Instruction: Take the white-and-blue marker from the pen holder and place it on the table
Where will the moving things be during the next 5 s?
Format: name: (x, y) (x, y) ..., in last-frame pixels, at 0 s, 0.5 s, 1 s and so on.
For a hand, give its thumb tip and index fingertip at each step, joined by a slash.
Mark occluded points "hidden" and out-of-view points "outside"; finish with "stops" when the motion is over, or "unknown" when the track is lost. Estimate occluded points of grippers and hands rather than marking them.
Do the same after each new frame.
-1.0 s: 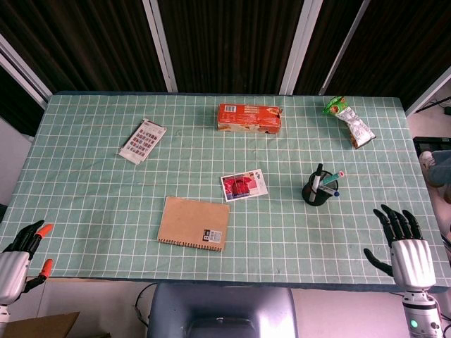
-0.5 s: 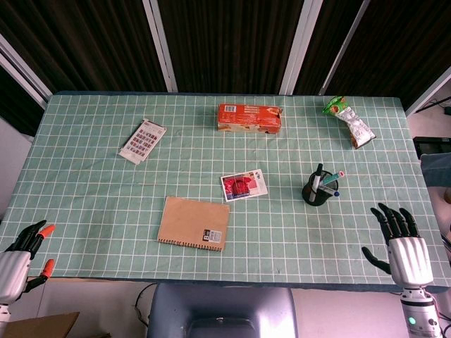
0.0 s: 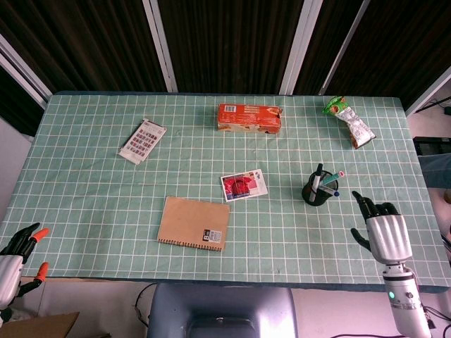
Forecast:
right robot hand: (352, 230)/(354, 192) (349, 209)/(348, 184) (340, 202)/(338, 184) (336, 199)/(333, 184) (334, 199)/(332, 184) (336, 199)/(333, 184) (338, 198)/(335, 184) (337, 198)/(336, 185) (335, 197)/(334, 186) (336, 195)/(336, 187) (331, 198)/(331, 190)

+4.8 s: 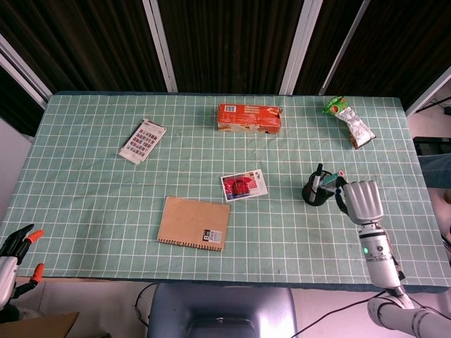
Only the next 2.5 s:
white-and-blue marker: (328, 188) (311, 196) (297, 202) (297, 201) (292, 213) (287, 223)
right robot hand: (337, 194)/(337, 187) (323, 203)/(323, 195) (310, 210)/(309, 201) (302, 208)/(297, 196) (304, 211)/(295, 182) (330, 215)/(328, 183)

